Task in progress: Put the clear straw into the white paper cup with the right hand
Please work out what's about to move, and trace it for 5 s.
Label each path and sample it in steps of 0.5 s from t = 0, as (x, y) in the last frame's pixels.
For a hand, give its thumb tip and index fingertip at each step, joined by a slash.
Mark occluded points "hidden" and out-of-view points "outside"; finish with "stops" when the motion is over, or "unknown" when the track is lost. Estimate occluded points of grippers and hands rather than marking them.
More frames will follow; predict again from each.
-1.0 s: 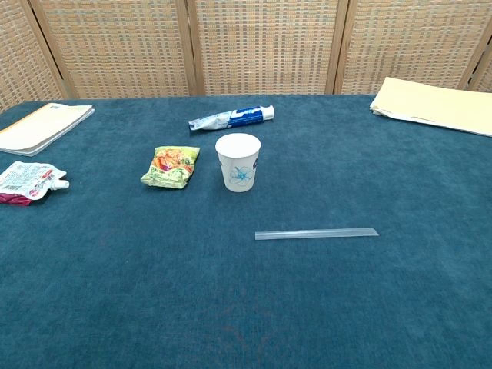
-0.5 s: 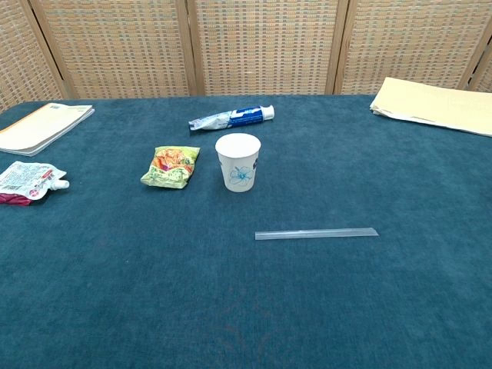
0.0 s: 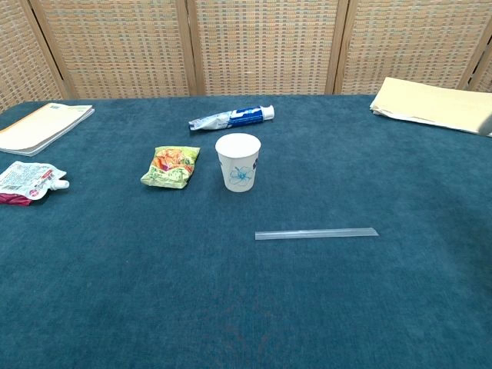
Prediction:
clear plastic straw: (316, 234) (316, 234) (316, 234) (316, 234) (316, 234) (317, 235) (319, 222) (316, 151) (306, 56) (284, 39) (256, 59)
right robot hand: (490, 173)/(480, 133) (359, 201)/(355, 178) (326, 222)/(324, 204) (304, 236)/(303, 221) (300, 241)/(301, 228) (300, 241)/(303, 232) (302, 225)/(305, 218) (300, 151)/(303, 144) (298, 46)/(302, 42) (277, 18)/(282, 18) (250, 41)/(255, 42)

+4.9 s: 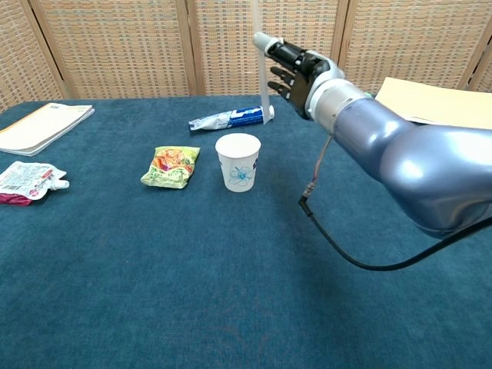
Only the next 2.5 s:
clear plastic straw: (261, 56) (239, 70) (227, 83) (224, 117) (225, 135) (225, 135)
right robot hand: (254, 38)/(260, 39) (233, 53)/(238, 53) (220, 66)/(225, 66) (215, 73)/(220, 69) (254, 77)/(258, 66) (364, 123)/(357, 83)

